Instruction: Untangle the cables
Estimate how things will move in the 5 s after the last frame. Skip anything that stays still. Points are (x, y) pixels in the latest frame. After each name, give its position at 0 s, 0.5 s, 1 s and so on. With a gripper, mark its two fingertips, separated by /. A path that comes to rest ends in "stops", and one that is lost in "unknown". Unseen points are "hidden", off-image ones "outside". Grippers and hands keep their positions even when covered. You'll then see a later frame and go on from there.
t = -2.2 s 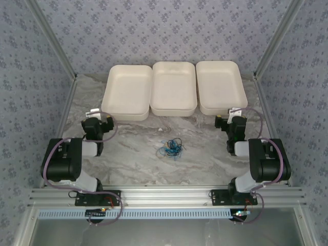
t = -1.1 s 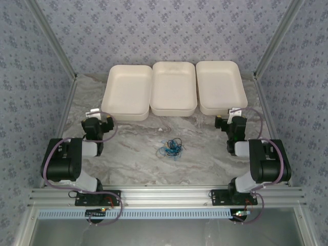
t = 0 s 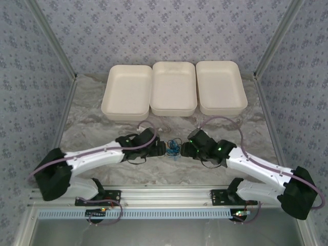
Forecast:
short blue cable: (173, 150) (178, 147) (176, 144) (174, 141) (170, 137) (157, 133) (145, 129) (136, 129) (136, 135) (142, 138) (149, 142)
yellow cable: (167, 151) (175, 148) (171, 142) (167, 135) (161, 129) (148, 124) (134, 120) (130, 116) (140, 114) (142, 115) (145, 115)
long blue cable: (173, 149) (178, 146) (179, 141) (179, 137) (178, 132) (173, 130) (168, 128) (166, 127) (169, 128) stops
black cable: (175, 146) (180, 143) (182, 138) (184, 133) (186, 130) (187, 132) (189, 134) (189, 135) stops
robot's left gripper: (147, 150)/(162, 148) (162, 148)/(171, 146) (162, 146)/(171, 144) (172, 145)/(174, 144) (147, 126)/(147, 126) (117, 129)/(118, 129) (109, 124)/(109, 123) (126, 109)/(127, 109) (137, 111)/(137, 111) (141, 112)/(142, 112) (143, 114)/(144, 113)
robot's right gripper: (184, 150)/(196, 152) (182, 149)/(192, 153) (181, 146)/(187, 149) (185, 147)/(186, 147) (202, 131)/(202, 131) (206, 129)/(206, 129) (213, 129)/(213, 129) (196, 130)/(205, 135) (181, 137)/(187, 139) (147, 146)/(160, 142) (147, 138)/(157, 134)

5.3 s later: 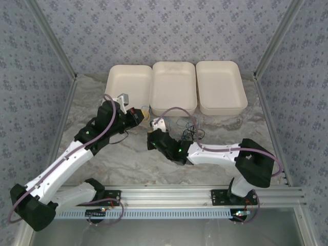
short blue cable: (153, 143) (162, 151) (176, 148) (198, 128) (198, 115) (194, 111) (194, 107) (195, 101) (201, 93) (210, 86) (216, 90)
yellow cable: (146, 116) (149, 114) (150, 122) (148, 145) (148, 150) (148, 150) hidden hidden hidden (148, 150) (148, 150)
long blue cable: (172, 127) (170, 125) (171, 126) (174, 135) stops
robot's left gripper: (143, 113)/(143, 113) (141, 99)/(141, 99) (132, 100)/(133, 100) (133, 134)/(142, 130) (148, 125)/(160, 126) (164, 126)/(179, 136) (175, 129)/(175, 129) (180, 143)/(180, 144) (181, 142)/(187, 146) (139, 137)/(156, 140) (116, 144)/(132, 141)
robot's right gripper: (150, 132)/(151, 132) (159, 142)/(159, 142) (185, 139)/(185, 139) (202, 121)/(203, 121) (196, 112)/(197, 112) (191, 108)/(192, 108) (191, 106)/(191, 106) (193, 91)/(193, 91) (190, 88)/(190, 88) (219, 69)/(219, 69) (220, 78)/(224, 80)

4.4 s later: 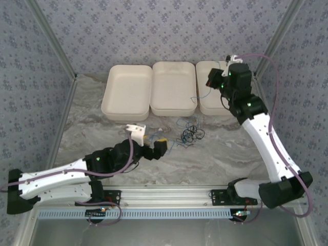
short blue cable: (209, 85) (215, 89) stops
yellow cable: (148, 150) (148, 150) (148, 150) (148, 150) (148, 150) (148, 150) (149, 149) (164, 130) (183, 108) (177, 111) (168, 116)
robot's left gripper: (148, 134)/(165, 139) (117, 143)/(133, 141) (117, 145)/(131, 140) (132, 144)/(141, 137) (131, 141)/(138, 136) (135, 141)/(138, 138) (137, 139)/(137, 139) (134, 139)/(134, 139) (137, 137)/(138, 137) (153, 132)/(162, 132) (142, 129)/(147, 122)
robot's right gripper: (212, 71)/(213, 71) (223, 78)/(223, 78) (215, 76)/(226, 81) (180, 125)/(189, 127) (151, 143)/(157, 142) (147, 142)/(152, 140) (149, 142)/(151, 141) (168, 118)/(168, 118) (190, 100)/(190, 100) (186, 106)/(186, 106) (180, 106)/(181, 106)

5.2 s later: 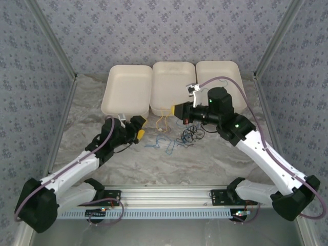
yellow cable: (164, 119) (155, 121) (147, 123) (145, 122) (150, 119) (152, 110) (152, 98) (151, 87) (160, 83) (170, 82) (173, 80)
robot's left gripper: (144, 131)/(147, 120) (151, 128)/(149, 117) (150, 125)/(148, 118) (147, 122)/(147, 120) (141, 124)/(141, 123) (132, 140)/(132, 140) (123, 141)/(123, 141) (127, 129)/(127, 129) (151, 110)/(151, 110) (159, 106)/(162, 101) (149, 103)/(156, 92)
robot's right gripper: (172, 108)/(172, 108) (155, 114)/(155, 114) (149, 115)/(150, 115) (149, 119)/(149, 118) (157, 116)/(157, 116) (169, 103)/(169, 103) (175, 94)/(175, 94) (174, 69)/(174, 69) (186, 46)/(187, 46) (182, 60)/(182, 60) (177, 64)/(183, 68)

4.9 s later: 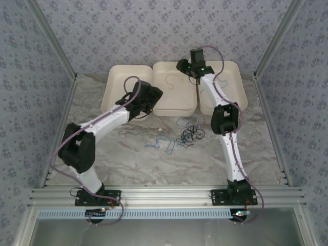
long blue cable: (176, 138) (176, 138) (176, 138) (176, 138) (176, 138) (176, 138) (175, 138) (170, 132) (169, 132) (172, 135) (172, 142)
black cable: (191, 135) (191, 135) (191, 135) (191, 135) (191, 136) (190, 136) (189, 135) (198, 131) (217, 129) (216, 131) (203, 129)
robot's left gripper: (152, 105)/(160, 94) (139, 113)/(148, 104) (138, 150)/(148, 143) (144, 148)/(146, 145) (124, 142)/(124, 142) (136, 153)/(146, 141) (145, 148)/(148, 142) (138, 132)/(138, 132) (99, 126)/(99, 126) (110, 131)/(110, 131) (114, 145)/(123, 134)
robot's right gripper: (179, 65)/(184, 68) (173, 62)/(181, 65) (181, 110)/(189, 112) (174, 139)/(181, 140) (180, 142)/(188, 145) (182, 130)/(191, 135) (180, 134)/(188, 138) (192, 132)/(192, 132) (219, 126)/(220, 126) (212, 128)/(213, 129) (201, 127)/(202, 127)

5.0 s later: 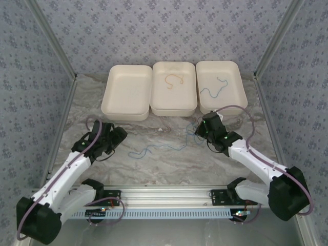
long blue cable: (172, 142) (172, 141) (172, 141) (172, 140) (168, 146) (163, 143) (159, 143) (158, 144) (156, 145) (162, 142) (172, 144)
black cable: (203, 129) (198, 124) (196, 124) (200, 125) (187, 144) (183, 148) stops
robot's left gripper: (114, 144)/(123, 134) (164, 131)/(176, 136) (175, 128)/(185, 137) (181, 130)/(181, 130) (179, 132)/(179, 133) (174, 131)/(174, 131) (148, 118)/(149, 119) (147, 126)/(147, 126) (151, 127)/(152, 127) (145, 128)/(156, 131) (137, 145)/(144, 146)
robot's right gripper: (201, 127)/(201, 127) (195, 122)/(195, 122) (192, 124)/(192, 124) (196, 123)/(197, 123) (192, 123)/(197, 127) (194, 137)/(202, 141) (183, 136)/(188, 139) (165, 116)/(168, 126) (155, 119)/(156, 124) (184, 116)/(184, 116) (199, 126)/(200, 127)

